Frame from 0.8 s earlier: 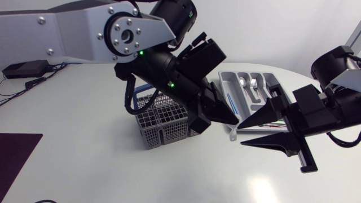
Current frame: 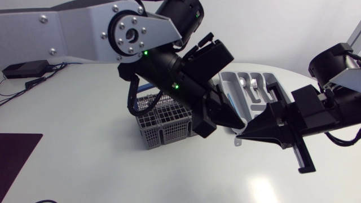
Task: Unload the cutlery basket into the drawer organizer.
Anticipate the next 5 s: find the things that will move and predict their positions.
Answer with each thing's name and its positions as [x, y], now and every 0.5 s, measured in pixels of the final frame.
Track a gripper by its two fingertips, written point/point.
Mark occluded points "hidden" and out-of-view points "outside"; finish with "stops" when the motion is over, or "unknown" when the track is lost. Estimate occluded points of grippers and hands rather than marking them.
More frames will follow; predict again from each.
white plastic spoon: [239, 132] [239, 134] [261, 113] [272, 116] [279, 119] [274, 123] stops
robot's left gripper: [241, 133]/[241, 133] [239, 110]/[247, 127] [191, 70]/[211, 85] [160, 80]/[180, 94] [155, 86]/[174, 101] [155, 86]/[174, 101] [137, 83]/[156, 96] [119, 110]/[137, 123] [119, 116]/[132, 126] [129, 117]/[135, 120] [135, 107]/[139, 110]
robot's right gripper: [235, 140]/[234, 136] [235, 140]/[235, 140] [258, 116]/[258, 116] [270, 114]/[270, 114] [281, 120]/[281, 120] [275, 127]/[279, 111] [265, 123]/[274, 100] [227, 114]/[238, 94] [213, 108]/[217, 102] [204, 111]/[205, 110] [204, 122]/[204, 121]

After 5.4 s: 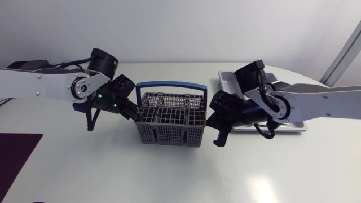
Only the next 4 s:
robot's left gripper: [135, 113]/[139, 116] [134, 115]/[138, 119] [139, 121]/[142, 124] [144, 124]/[147, 128] [133, 116]/[139, 123] [102, 88]/[123, 102] [80, 90]/[107, 104] [57, 96]/[89, 110] [50, 110]/[83, 120]
robot's right gripper: [204, 125]/[204, 125] [205, 124]/[205, 124] [203, 122]/[203, 121] [207, 114]/[208, 114] [211, 107]/[211, 106] [243, 101]/[259, 84] [283, 99]/[314, 81] [298, 106]/[336, 93] [294, 117]/[332, 109]

